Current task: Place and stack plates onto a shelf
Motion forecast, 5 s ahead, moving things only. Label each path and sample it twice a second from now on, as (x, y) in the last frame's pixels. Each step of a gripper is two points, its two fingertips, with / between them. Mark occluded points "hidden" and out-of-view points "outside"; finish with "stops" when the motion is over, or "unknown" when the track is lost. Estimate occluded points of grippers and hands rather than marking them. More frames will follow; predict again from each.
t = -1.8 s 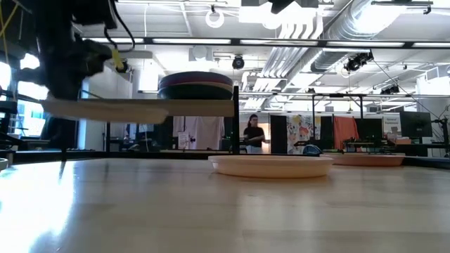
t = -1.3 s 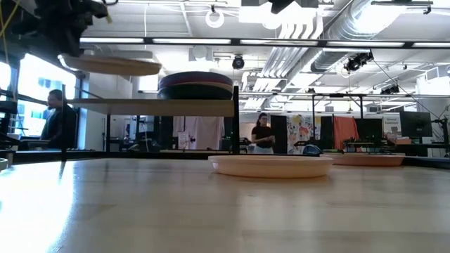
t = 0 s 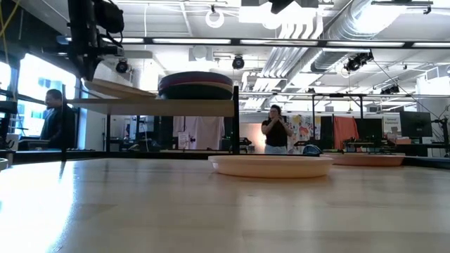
robot's left gripper: (88, 84)/(88, 84) (91, 87)/(92, 87) (93, 87)/(94, 87) (92, 89)/(97, 89) (83, 85)/(89, 85) (91, 63)/(95, 61) (82, 47)/(85, 44) (42, 76)/(44, 74) stops
robot's right gripper: (274, 4)/(275, 12) (274, 4)/(275, 12) (280, 7)/(281, 15) (288, 10)/(288, 17) (288, 9)/(289, 17) (288, 22)/(289, 30) (279, 80)/(274, 84) (276, 134)/(271, 132) (270, 158)/(266, 154) (271, 179)/(269, 175) (274, 179)/(274, 178)

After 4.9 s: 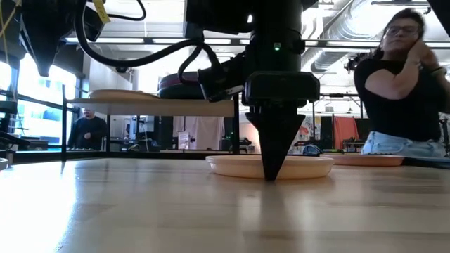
peach plate: (270, 167) (256, 148) (217, 77) (202, 48) (200, 48) (204, 55) (199, 54) (193, 54) (186, 55) (182, 56) (180, 56)
robot's left gripper: (45, 76)/(46, 73) (46, 76)/(46, 73) (80, 68)/(77, 63) (96, 62)/(88, 59) (116, 68)/(109, 65) (116, 77)/(110, 74) (124, 59)/(114, 58) (132, 55)/(122, 56) (131, 56)/(120, 56) (127, 56)/(116, 56) (121, 56)/(120, 56)
robot's right gripper: (273, 179)/(273, 179) (254, 142)/(254, 142) (222, 35)/(222, 35) outside outside (232, 10)/(232, 10) (231, 11)/(231, 11) (223, 9)/(223, 9) (208, 14)/(208, 14) (199, 17)/(199, 17) (204, 20)/(204, 20)

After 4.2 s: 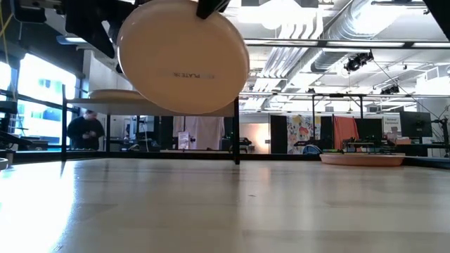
peach plate: (184, 56) (181, 56) (179, 56) (177, 56) (155, 58) (134, 60) (123, 72) (123, 82) (124, 87) (124, 91) (124, 91)
robot's left gripper: (127, 56)/(116, 57) (122, 56)/(119, 56) (121, 56)/(121, 56) (126, 61)/(126, 61) (129, 42)/(129, 42) (112, 53)/(112, 53) (113, 67)/(113, 67) (116, 78)/(116, 78) (118, 85)/(118, 85) stops
robot's right gripper: (204, 17)/(204, 17) (203, 19)/(203, 19) (206, 23)/(206, 24) (211, 23)/(208, 29) (251, 9)/(247, 18) stops

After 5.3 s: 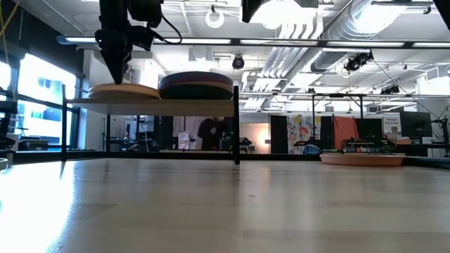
robot's left gripper: (119, 85)/(119, 85) (118, 87)/(117, 87) (111, 85)/(111, 85) (107, 90)/(107, 91) (113, 91)/(113, 91) (120, 91)/(120, 91) (121, 91)/(119, 91) (110, 78)/(109, 78) (97, 55)/(97, 51) (96, 48)/(96, 44) (98, 49)/(100, 45)
robot's right gripper: (253, 12)/(249, 20) (253, 11)/(249, 20) (253, 11)/(249, 20) (253, 11)/(249, 20) (253, 11)/(249, 20) (253, 11)/(249, 20) (253, 11)/(249, 20) (259, 32)/(255, 37) (322, 119)/(316, 118) (339, 124)/(339, 124) (360, 143)/(363, 142)

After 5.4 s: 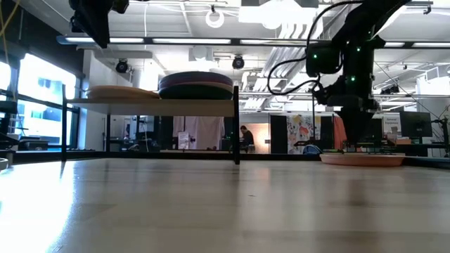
terracotta orange plate: (362, 159) (366, 157) (370, 155) (369, 149) (343, 120) (302, 60) (251, 21) (201, 12) (175, 13) (172, 18) (172, 20)
robot's left gripper: (106, 48)/(108, 44) (106, 48)/(108, 45) (105, 48)/(107, 45) (106, 49)/(107, 45) (123, 35)/(121, 29) (130, 43)/(131, 37) (130, 41)/(133, 33) (123, 33)/(128, 25) (117, 38)/(122, 30) (122, 47)/(127, 40) (124, 52)/(130, 45)
robot's right gripper: (350, 144)/(353, 143) (353, 162)/(356, 160) (357, 165)/(357, 165) (361, 148)/(361, 148) (341, 90)/(341, 90) (311, 7)/(311, 7) outside outside outside outside outside

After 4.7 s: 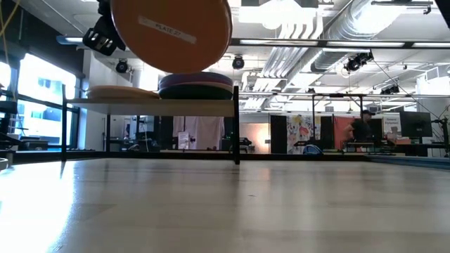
terracotta orange plate: (172, 19) (172, 20) (172, 22) (172, 23) (147, 30) (141, 49) (132, 67) (125, 75) (122, 82) (121, 85) (121, 87)
robot's left gripper: (123, 49)/(129, 42) (124, 52)/(129, 46) (127, 49)/(128, 49) (129, 53)/(129, 53) (125, 61)/(125, 61) (114, 62)/(114, 62) (105, 64)/(106, 64) (91, 69)/(91, 69) (90, 78)/(90, 78) (90, 83)/(91, 83) (93, 83)/(100, 82)
robot's right gripper: outside outside outside outside (229, 8)/(223, 12) (259, 26)/(253, 30) (257, 33)/(251, 36) stops

